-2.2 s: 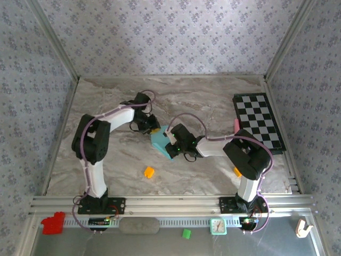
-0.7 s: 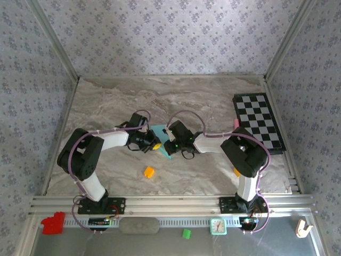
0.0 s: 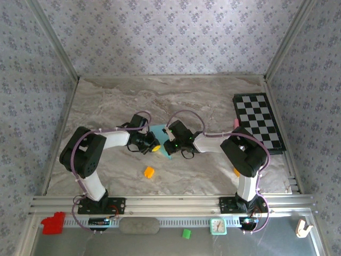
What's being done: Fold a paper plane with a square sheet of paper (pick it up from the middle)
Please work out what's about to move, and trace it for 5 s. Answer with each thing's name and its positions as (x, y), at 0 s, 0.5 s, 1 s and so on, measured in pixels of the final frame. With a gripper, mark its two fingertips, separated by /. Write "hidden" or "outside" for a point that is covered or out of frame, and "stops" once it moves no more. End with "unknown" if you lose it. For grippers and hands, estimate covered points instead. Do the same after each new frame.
robot's left gripper: (159, 148)/(160, 147) (159, 148)/(160, 147) (157, 141)/(158, 140) (154, 136)/(155, 135) (154, 136)/(155, 135) (154, 136)/(155, 135) (153, 134)/(155, 133) (159, 138)/(161, 137) (161, 145)/(161, 144) stops
robot's right gripper: (167, 146)/(167, 146) (166, 146)/(166, 146) (167, 146)/(167, 146) (167, 146)/(167, 146) (167, 146)/(167, 146) (168, 146)/(168, 146) (168, 146)/(168, 146) (168, 146)/(168, 146) (168, 146)/(168, 146) (167, 146)/(167, 146) (166, 140)/(171, 139)

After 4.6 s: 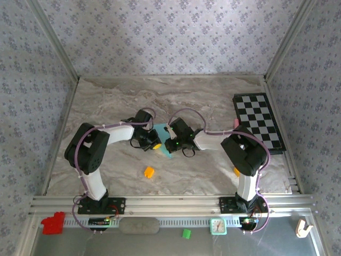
robot's right gripper: (167, 146)/(168, 146) (166, 139)/(171, 138) (165, 149)/(166, 149) (165, 153)/(166, 152) (166, 153)/(167, 153) (166, 153)/(166, 153) (166, 152)/(167, 152) (164, 151)/(165, 151) (167, 154)/(168, 154) (168, 154)/(169, 154) (174, 157)/(175, 157)

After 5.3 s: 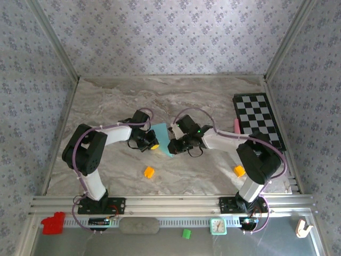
robot's left gripper: (157, 147)/(157, 146) (157, 145)/(157, 145) (161, 145)/(162, 144) (163, 146)/(163, 146) (157, 144)/(158, 144) (146, 140)/(147, 140) (139, 129)/(141, 127) (143, 134)/(148, 129) (147, 144)/(153, 138) (152, 143)/(157, 138) (155, 140)/(158, 137)
robot's right gripper: (169, 150)/(170, 150) (168, 152)/(168, 152) (168, 151)/(168, 151) (168, 151)/(168, 151) (168, 150)/(168, 150) (168, 149)/(168, 149) (169, 146)/(171, 146) (163, 140)/(168, 140) (165, 140)/(169, 140) (166, 140)/(169, 140) (167, 142)/(170, 142)

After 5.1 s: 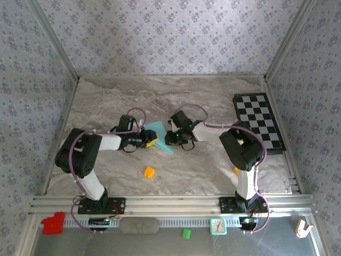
light blue paper sheet: (158, 136) (158, 135) (157, 134) (156, 133) (155, 134) (154, 134) (154, 135) (153, 135) (149, 138) (147, 140) (148, 140)
robot's left gripper: (155, 141)/(158, 138) (156, 140)/(157, 139) (153, 140)/(153, 139) (155, 135)/(155, 135) (154, 136)/(155, 136) (153, 136)/(153, 136) (153, 136)/(153, 136) (153, 136)/(154, 136) (149, 134)/(153, 129) (140, 140)/(142, 137) (145, 147)/(147, 145)
robot's right gripper: (167, 142)/(170, 142) (167, 141)/(170, 141) (173, 135)/(180, 133) (165, 142)/(171, 136) (163, 146)/(168, 138) (159, 148)/(164, 139) (160, 148)/(164, 141) (160, 146)/(163, 141) (160, 144)/(161, 142) (160, 147)/(161, 145) (160, 147)/(160, 146)

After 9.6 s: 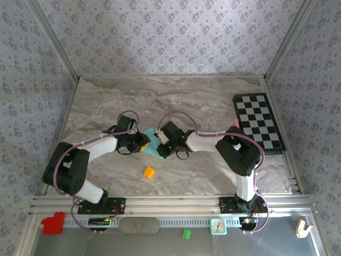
robot's left gripper: (146, 146)/(149, 143) (148, 148)/(153, 143) (149, 147)/(155, 142) (148, 148)/(155, 142) (148, 148)/(155, 142) (148, 148)/(155, 142) (148, 148)/(155, 142) (147, 140)/(153, 135) (153, 142)/(155, 140) (156, 143)/(157, 142) (157, 141)/(158, 140)

